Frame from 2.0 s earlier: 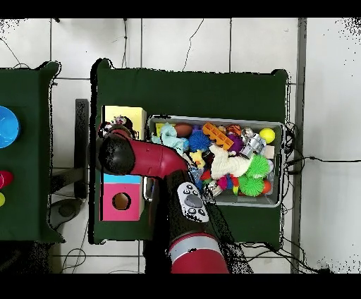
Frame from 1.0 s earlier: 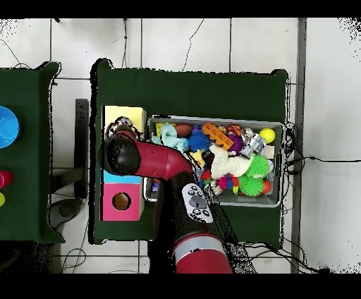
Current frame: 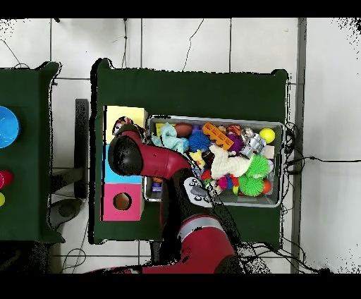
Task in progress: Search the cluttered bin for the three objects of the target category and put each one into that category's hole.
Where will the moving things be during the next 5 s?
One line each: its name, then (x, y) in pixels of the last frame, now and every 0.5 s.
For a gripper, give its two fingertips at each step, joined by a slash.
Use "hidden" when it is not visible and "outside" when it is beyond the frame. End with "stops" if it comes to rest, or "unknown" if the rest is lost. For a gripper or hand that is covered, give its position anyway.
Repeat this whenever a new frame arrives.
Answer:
gripper: (130, 121)/(131, 121) (130, 119)/(131, 120) (131, 119)/(131, 119) (124, 117)/(132, 119) (124, 117)/(132, 119) (124, 118)/(132, 120) (121, 126)/(130, 128) (121, 129)/(131, 131) stops

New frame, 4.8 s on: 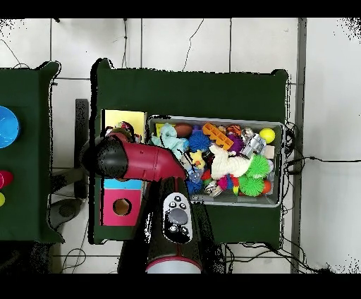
wooden sorting box with three holes: (123, 168) (121, 171) (117, 175) (114, 178) (114, 178) (116, 177) (118, 174) stops
gripper: (121, 129)/(131, 132) (119, 136)/(129, 138) (111, 155)/(122, 158) (109, 161)/(121, 164) (109, 161)/(121, 164) (111, 158)/(122, 161) (117, 148)/(128, 151) stops

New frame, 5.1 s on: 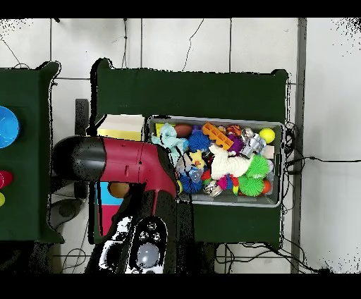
gripper: (117, 147)/(128, 150) (117, 147)/(128, 150) (117, 146)/(128, 149) (118, 145)/(128, 148) (118, 146)/(128, 149) (116, 151)/(126, 154) stops

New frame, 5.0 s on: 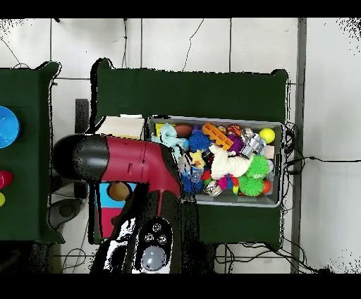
wooden sorting box with three holes: (118, 175) (120, 174) (121, 172) (123, 168) (124, 165) stops
gripper: (116, 152)/(127, 155) (117, 148)/(128, 151) (119, 143)/(129, 146) (122, 129)/(132, 132) (123, 125)/(133, 128) (123, 125)/(133, 128) (130, 126)/(130, 126) (141, 126)/(141, 126) (141, 134)/(141, 134) (148, 138)/(148, 138) (201, 112)/(201, 112)

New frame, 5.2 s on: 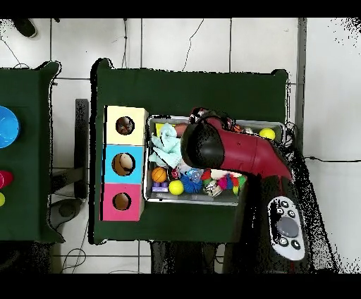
gripper: (214, 112)/(214, 112) (192, 130)/(192, 130) (182, 149)/(182, 149) (192, 158)/(192, 158) (185, 163)/(185, 163) (205, 165)/(205, 165) (218, 170)/(218, 170) (218, 173)/(218, 173) (232, 170)/(232, 170) (240, 166)/(240, 166) (239, 159)/(239, 159)

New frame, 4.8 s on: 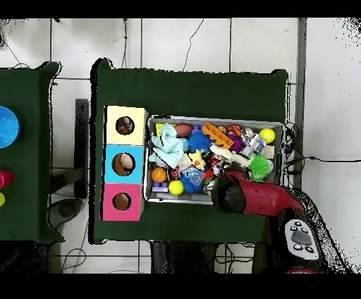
white knitted cloth: (231, 157) (228, 160) (227, 161) (227, 161) (227, 161) (228, 162) (229, 163) (230, 163) (229, 163) stops
gripper: (239, 164)/(239, 164) (240, 157)/(240, 157) (242, 152)/(242, 152) (243, 148)/(245, 148) (238, 144)/(249, 147) (238, 143)/(249, 145) (251, 145)/(262, 148) (261, 152)/(271, 155) (253, 157)/(264, 160) (245, 166)/(255, 169) (244, 168)/(254, 171)

